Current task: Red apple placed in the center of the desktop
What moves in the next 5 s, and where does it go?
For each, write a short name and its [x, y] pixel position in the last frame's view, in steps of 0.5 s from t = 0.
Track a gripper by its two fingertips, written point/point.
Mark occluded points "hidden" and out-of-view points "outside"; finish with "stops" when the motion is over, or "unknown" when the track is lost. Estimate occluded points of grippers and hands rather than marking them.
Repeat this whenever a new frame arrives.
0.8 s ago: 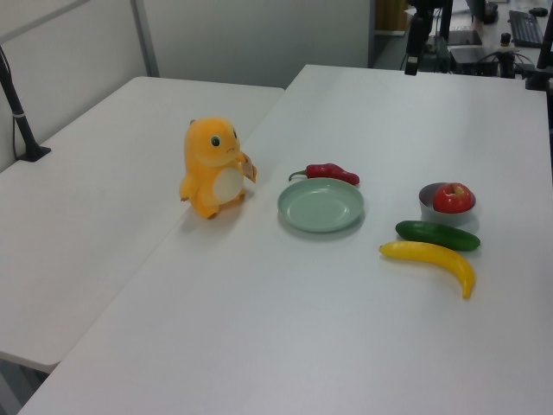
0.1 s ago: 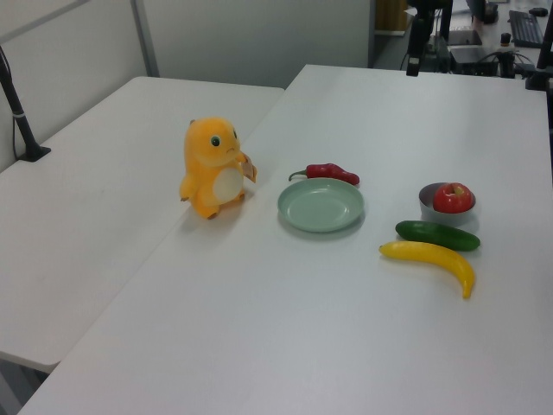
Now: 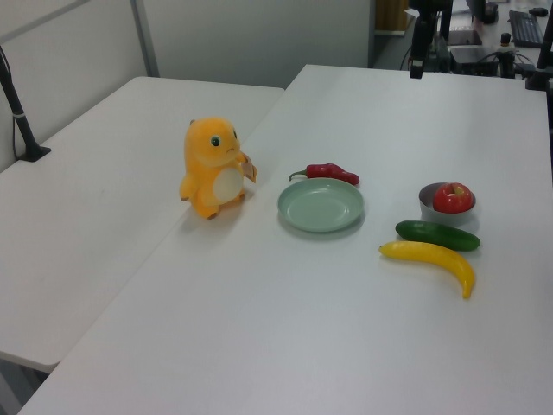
red apple: [453, 201] [453, 201] [453, 201] [453, 201] [453, 201] [453, 201] [453, 201] [453, 199] [441, 157] [437, 105] [424, 85]
gripper: [421, 63]/[415, 77] [444, 85]/[445, 100] [470, 138]/[474, 154] [467, 170]/[473, 191] [455, 178]/[461, 201] [451, 181]/[457, 205] [455, 187]/[461, 208] [454, 187]/[461, 206] [444, 148]/[450, 165] [439, 88]/[443, 102] [434, 71]/[436, 83]

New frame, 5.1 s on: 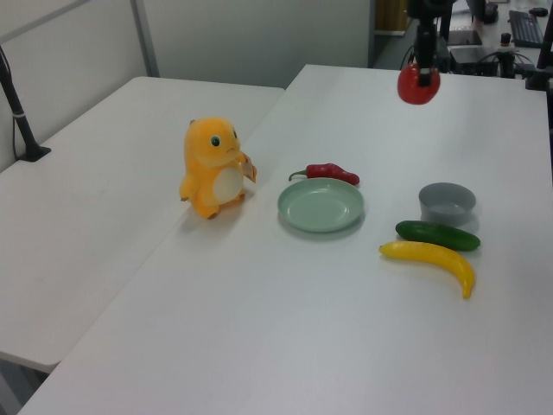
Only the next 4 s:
red apple: [418, 84] [403, 107] [394, 129] [384, 148] stops
gripper: [424, 74]/[423, 85] [411, 99]/[406, 111] [402, 119]/[396, 132] [391, 138]/[387, 151] [389, 142]/[386, 155] [390, 128]/[385, 145] [407, 70]/[395, 85] [439, 39]/[422, 50] [435, 61]/[422, 75]

